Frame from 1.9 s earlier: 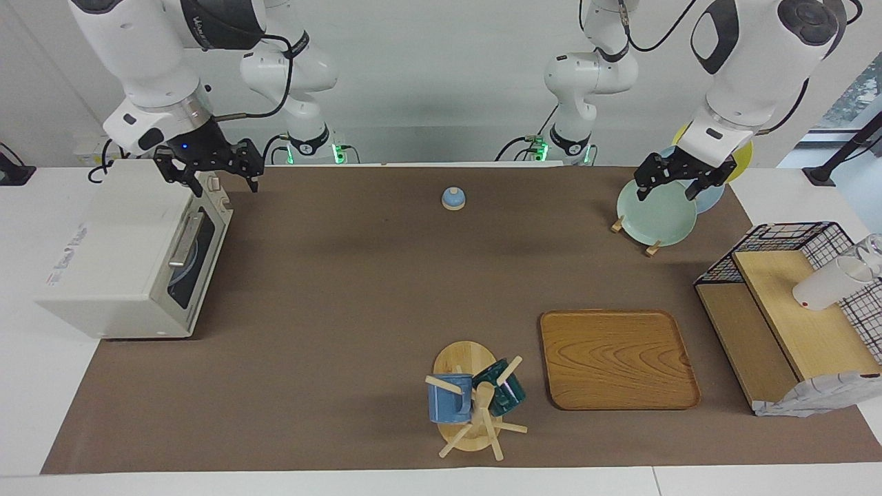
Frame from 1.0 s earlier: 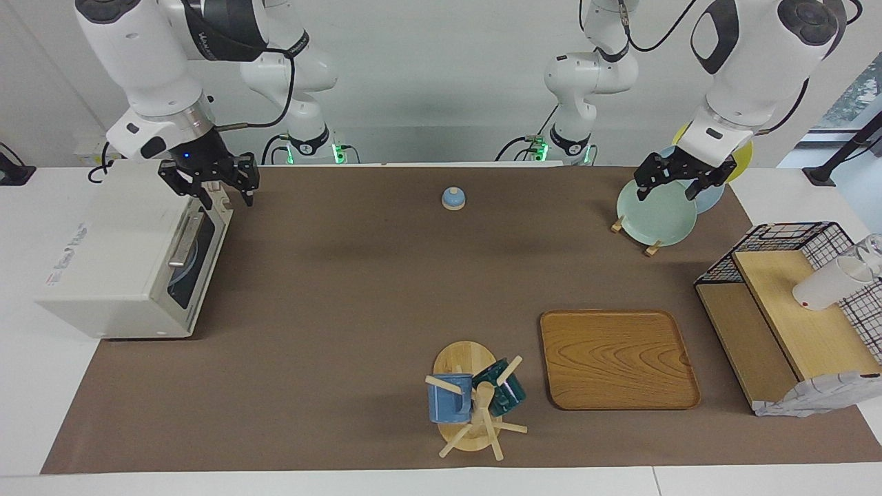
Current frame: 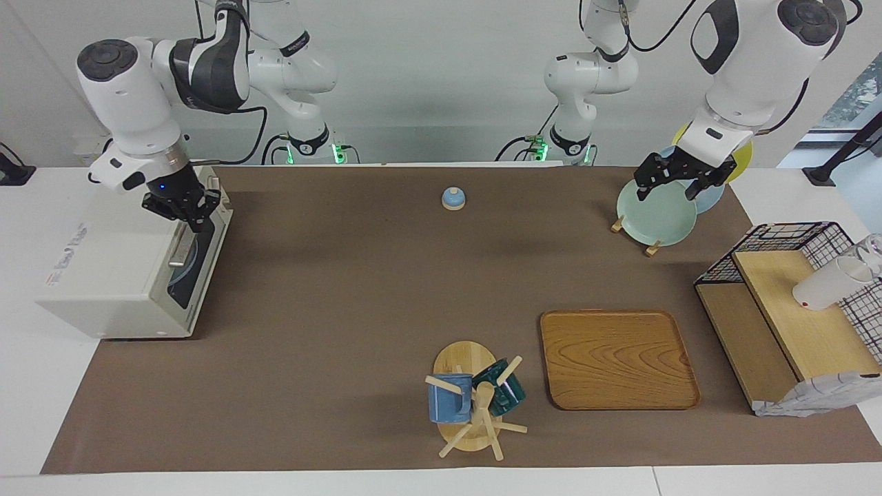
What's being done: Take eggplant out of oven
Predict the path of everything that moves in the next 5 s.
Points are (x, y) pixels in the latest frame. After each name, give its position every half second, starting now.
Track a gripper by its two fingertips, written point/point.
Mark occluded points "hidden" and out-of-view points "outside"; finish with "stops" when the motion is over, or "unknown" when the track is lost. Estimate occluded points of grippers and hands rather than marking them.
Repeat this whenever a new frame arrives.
toaster oven door: (194, 262) (194, 262) (194, 262) (194, 262) (194, 262) (194, 262) (195, 262) (200, 262) (213, 264) (229, 270) (238, 276)
robot's left gripper: (644, 197)/(689, 195) (644, 197)/(689, 195) (644, 197)/(689, 195) (644, 197)/(689, 195) (645, 194)/(690, 192) (646, 193)/(691, 191) (647, 194)/(693, 192) (649, 197)/(695, 195) (650, 198)/(696, 196) (649, 198)/(695, 197) (662, 202)/(674, 202)
robot's right gripper: (197, 229)/(197, 229) (192, 236)/(192, 236) (194, 241)/(195, 241) (198, 242)/(198, 242) (215, 246)/(215, 246) (190, 232)/(190, 232) (189, 236)/(189, 236) (209, 240)/(210, 240) (242, 255)/(243, 255) (268, 281)/(269, 281) (278, 282)/(278, 282)

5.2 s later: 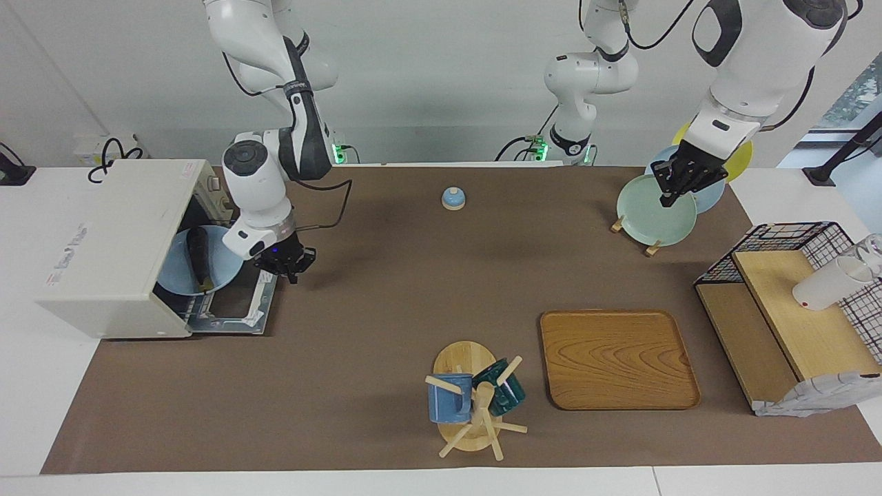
light blue plate: (198, 260) (198, 260) (198, 260) (198, 260) (203, 263) (243, 261) (322, 245) (400, 232) (443, 247) (456, 259) (456, 259)
dark purple eggplant: (198, 256) (198, 256) (198, 256) (198, 256) (203, 259) (236, 260) (307, 247) (388, 232) (431, 247) (452, 258) (461, 255)
robot's left gripper: (668, 202)/(668, 202) (660, 202)/(676, 202) (648, 198)/(694, 197) (648, 198)/(694, 197) (665, 202)/(670, 202) (665, 202)/(669, 202) (649, 199)/(691, 198) (648, 198)/(694, 197) (650, 198)/(694, 198) (653, 198)/(695, 199) (632, 208)/(672, 208)
robot's right gripper: (292, 281)/(292, 281) (256, 266)/(273, 266) (225, 263)/(249, 263) (231, 268)/(250, 268) (238, 264)/(240, 264) (279, 250)/(281, 250) (362, 239)/(363, 239) (438, 229)/(439, 229) (486, 250)/(487, 250) (486, 249)/(501, 250) (415, 254)/(428, 255)

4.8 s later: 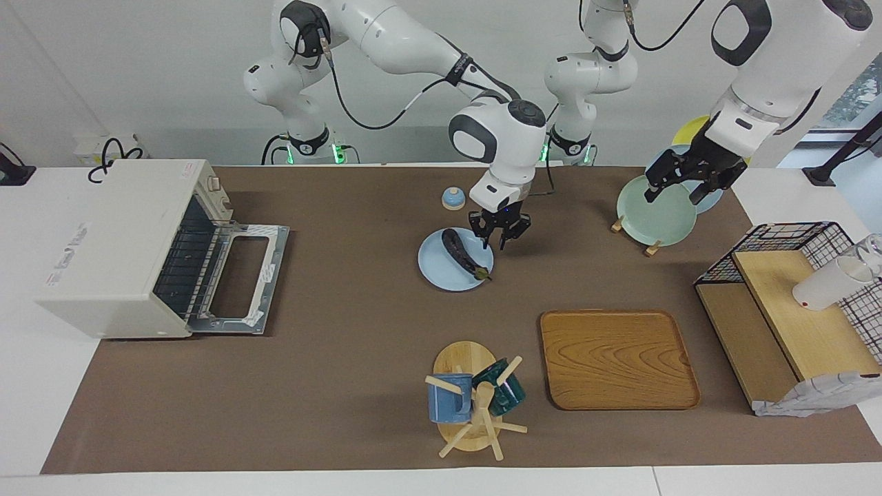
toaster oven door: (241, 278) (241, 278) (241, 278) (241, 278) (240, 278) (219, 265) (196, 262) stops
dark purple eggplant: (463, 255) (458, 256) (456, 256) (456, 256) (456, 256) (457, 257) (465, 260) (525, 285) (633, 340) (634, 362) (629, 362)
robot's left gripper: (645, 202)/(687, 203) (573, 230)/(608, 222) (481, 250)/(511, 233) (456, 253)/(484, 239) (442, 259)/(469, 245) (446, 259)/(462, 252) (455, 264)/(466, 258) (553, 292)/(567, 287) (620, 333)/(634, 330) (621, 351)/(636, 348) (615, 351)/(647, 346)
robot's right gripper: (452, 249)/(468, 249) (371, 269)/(372, 269) (318, 279)/(318, 279) (292, 278)/(293, 278) (279, 278)/(280, 278) (247, 259)/(249, 259) (193, 241)/(199, 241) (197, 196)/(226, 193) (191, 175)/(244, 168) stops

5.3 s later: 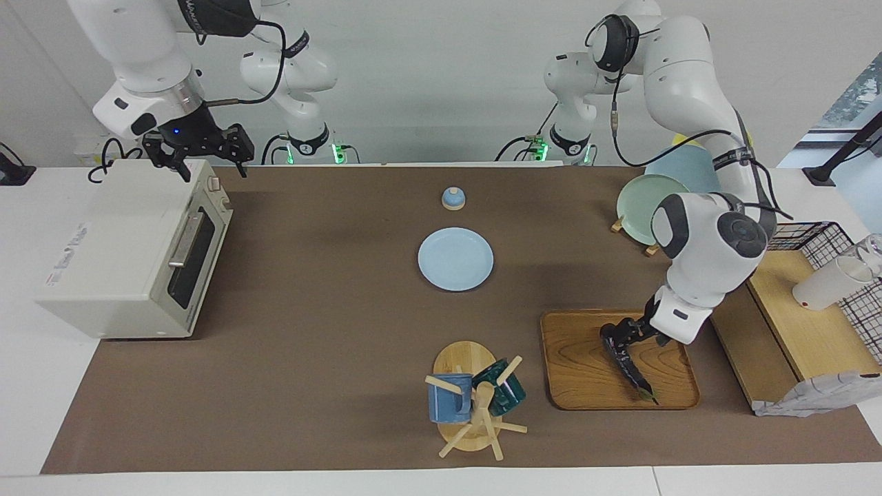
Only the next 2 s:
robot's left gripper: (626, 348)/(665, 341) (658, 264)/(701, 257) (647, 199)/(690, 192) (644, 187)/(688, 181) (644, 186)/(687, 181)

